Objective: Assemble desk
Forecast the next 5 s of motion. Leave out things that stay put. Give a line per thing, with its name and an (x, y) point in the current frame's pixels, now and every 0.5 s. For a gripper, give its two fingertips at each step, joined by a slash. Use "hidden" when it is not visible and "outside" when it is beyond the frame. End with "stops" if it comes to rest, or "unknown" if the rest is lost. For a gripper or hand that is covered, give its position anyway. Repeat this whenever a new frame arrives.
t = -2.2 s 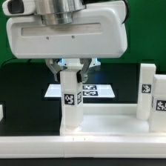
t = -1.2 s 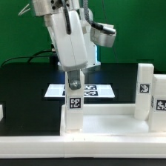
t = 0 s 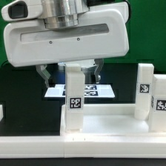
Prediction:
white desk leg: (75, 101) (69, 101) (67, 101) (71, 102) (74, 102) stops
gripper: (54, 87)/(90, 83) (53, 86)/(77, 82) (59, 85)/(73, 85) (68, 85)/(73, 88) (73, 85)/(78, 89) (69, 81)/(95, 86) (56, 86)/(93, 86) (62, 87)/(86, 87) (67, 87)/(82, 88) (70, 86)/(77, 89) (76, 86)/(78, 91)

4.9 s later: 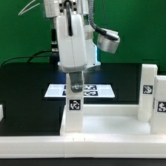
gripper: (77, 86)/(78, 90) (67, 85)/(87, 90) (62, 85)/(91, 87) (56, 92)/(92, 91) (65, 92)/(81, 92) (67, 91)/(77, 94) (75, 90)/(74, 93) (72, 89)/(75, 95) (68, 89)/(87, 93) (64, 93)/(99, 93) (68, 93)/(82, 94)

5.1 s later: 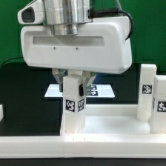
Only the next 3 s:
white desk leg: (74, 104) (74, 104) (74, 104) (74, 104) (74, 104) (73, 104) (71, 102)
gripper: (68, 92)/(81, 95) (75, 92)/(76, 97) (75, 90)/(75, 99) (69, 91)/(91, 96) (59, 93)/(96, 93) (63, 93)/(83, 94) (62, 91)/(77, 94)

